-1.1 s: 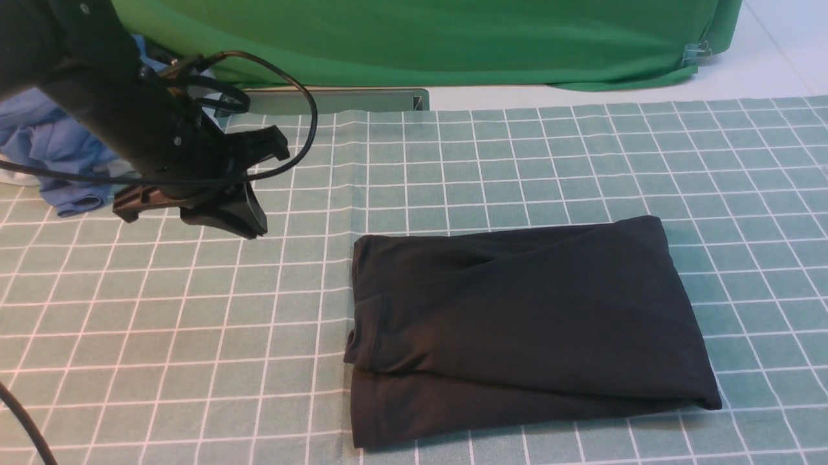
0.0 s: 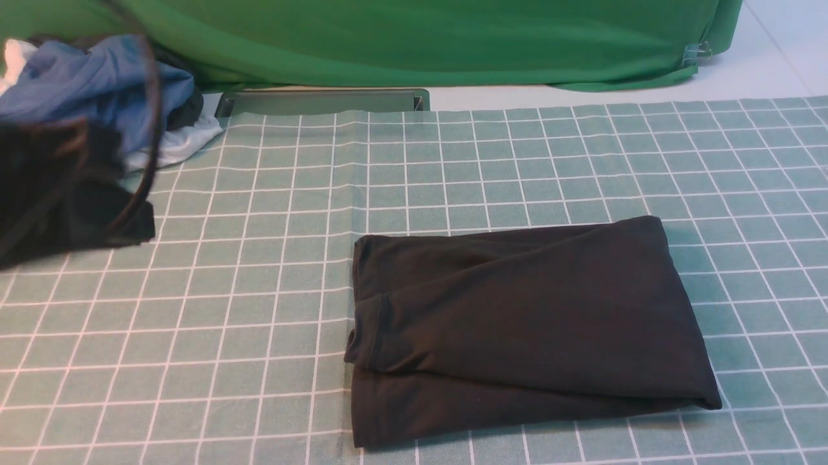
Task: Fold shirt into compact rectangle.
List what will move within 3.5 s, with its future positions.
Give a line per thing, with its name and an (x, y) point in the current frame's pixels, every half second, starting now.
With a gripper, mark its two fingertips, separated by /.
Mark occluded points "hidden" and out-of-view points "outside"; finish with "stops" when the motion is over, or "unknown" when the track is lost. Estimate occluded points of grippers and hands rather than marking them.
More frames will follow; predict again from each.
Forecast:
robot's left gripper: (138, 219)/(140, 218) (39, 266)/(40, 266) outside (64, 364)/(66, 364) (38, 393)/(40, 392) (45, 406)/(47, 405) stops

